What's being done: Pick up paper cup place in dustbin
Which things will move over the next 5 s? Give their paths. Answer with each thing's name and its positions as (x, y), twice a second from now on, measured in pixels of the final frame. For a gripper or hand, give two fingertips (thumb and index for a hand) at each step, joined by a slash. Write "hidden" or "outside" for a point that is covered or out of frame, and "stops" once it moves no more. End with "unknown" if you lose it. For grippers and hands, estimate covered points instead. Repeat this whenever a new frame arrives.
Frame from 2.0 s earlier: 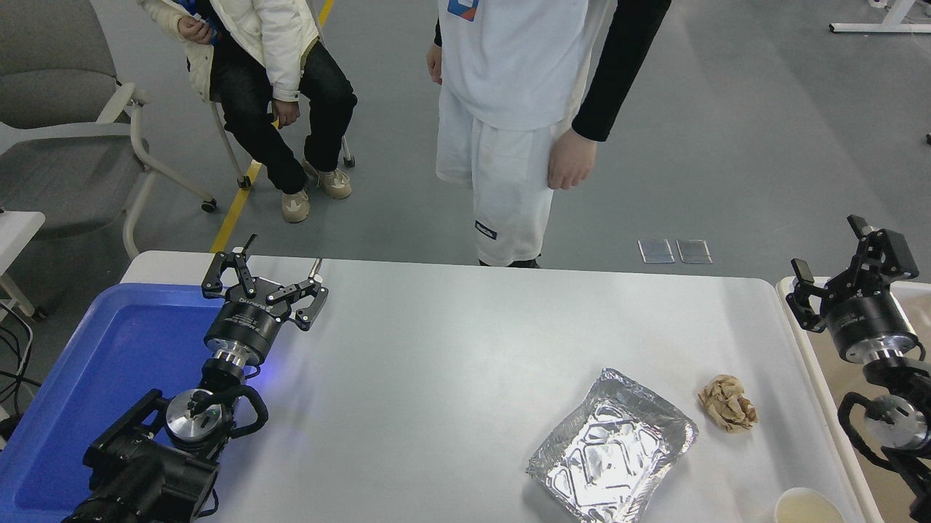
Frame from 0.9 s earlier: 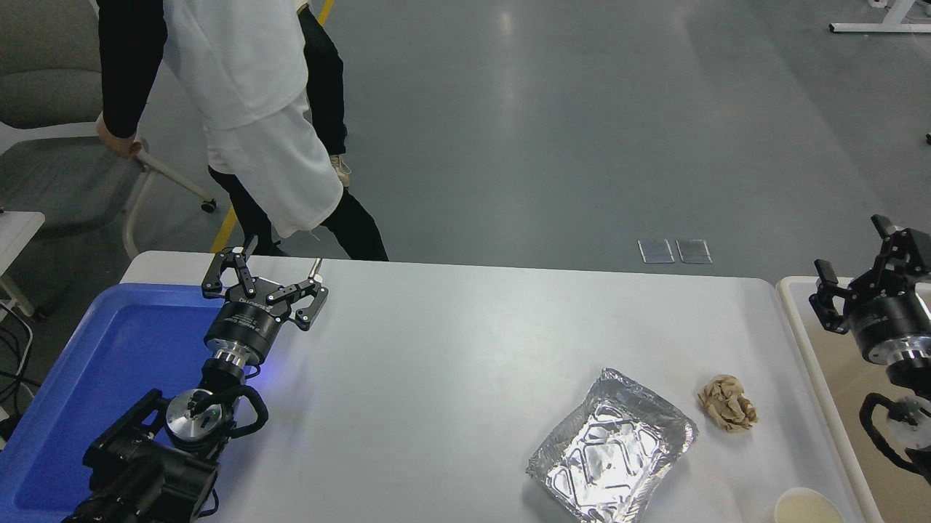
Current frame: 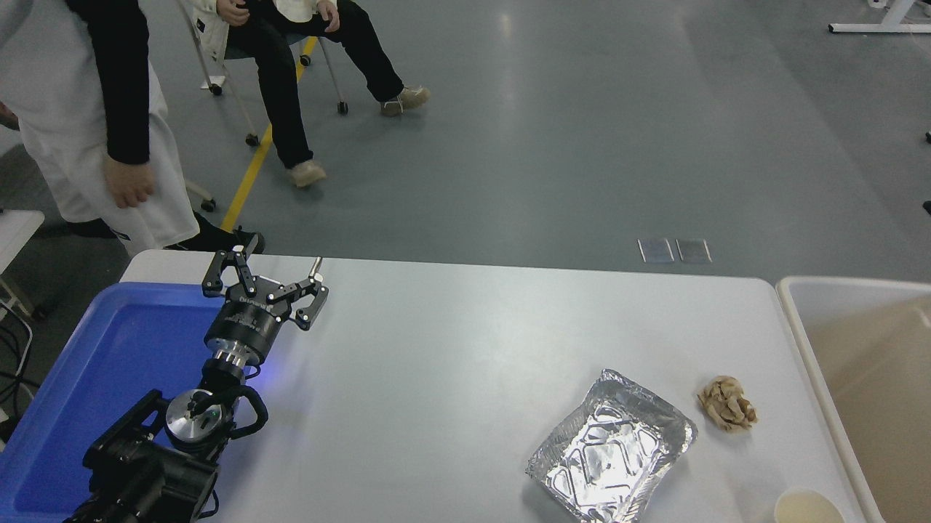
white paper cup: (804, 511) (804, 511) (804, 511) (804, 511) (804, 511) (804, 511) (804, 511) (804, 511) (803, 510) (798, 503) (802, 432)
right hand of person in shorts: (111, 192)/(121, 208) (31, 189)/(42, 205) (80, 144)/(99, 160) (96, 120)/(116, 131) (93, 121)/(110, 134) (67, 142)/(80, 154) (28, 173)/(33, 187) (30, 176)/(35, 190) (26, 178)/(33, 193) (23, 175)/(29, 190) (10, 147)/(11, 162)
left hand of person in jacket: (242, 9)/(246, 19) (336, 17)/(334, 30) (364, 12)/(363, 24) (391, 16)/(390, 28) outside outside outside outside outside (548, 3)/(543, 9) (619, 14)/(615, 25)
right hand of person in jacket: (323, 17)/(327, 30) (342, 12)/(346, 25) (370, 17)/(373, 31) (403, 18)/(406, 30) (433, 7)/(441, 15) outside outside outside outside (550, 9)/(547, 19) (622, 21)/(622, 33)
robot's right gripper: outside (898, 122)/(928, 171) (838, 243)/(900, 247) outside outside (922, 490)/outside (855, 515)/(919, 519) (823, 518)/(882, 521) outside (812, 515)/(812, 515) (822, 458)/(822, 458)

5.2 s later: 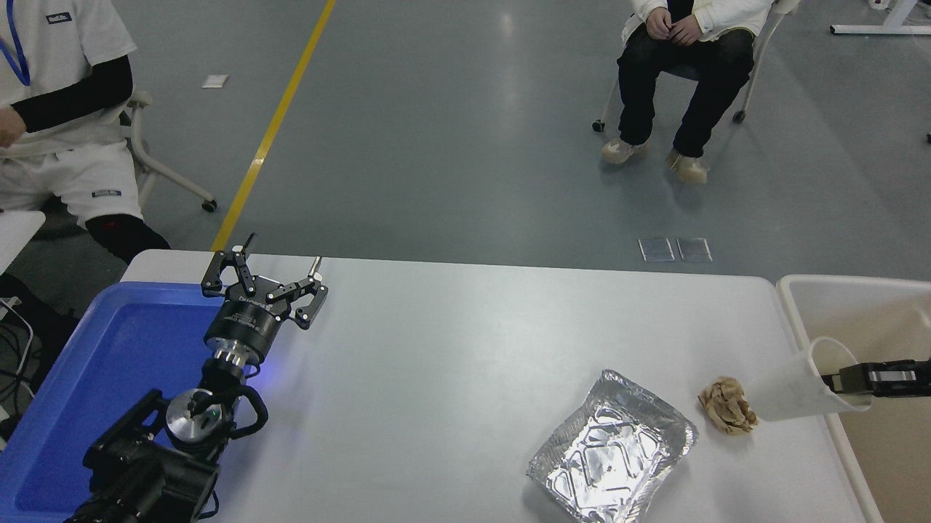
white paper cup: (806, 384) (825, 256) (848, 143) (918, 248) (924, 338) hidden hidden hidden hidden hidden hidden
right hand of person in shorts: (1, 128)/(0, 142) outside (5, 7)/(0, 1) stops
left hand of person in jacket: (669, 22)/(666, 36) (797, 24)/(792, 39) (913, 23)/(906, 36) outside outside outside outside outside outside outside outside
robot's right gripper: (820, 388)/(820, 388) (814, 222)/(814, 222) (871, 143)/(871, 143) outside outside outside outside outside outside outside (885, 71)/outside

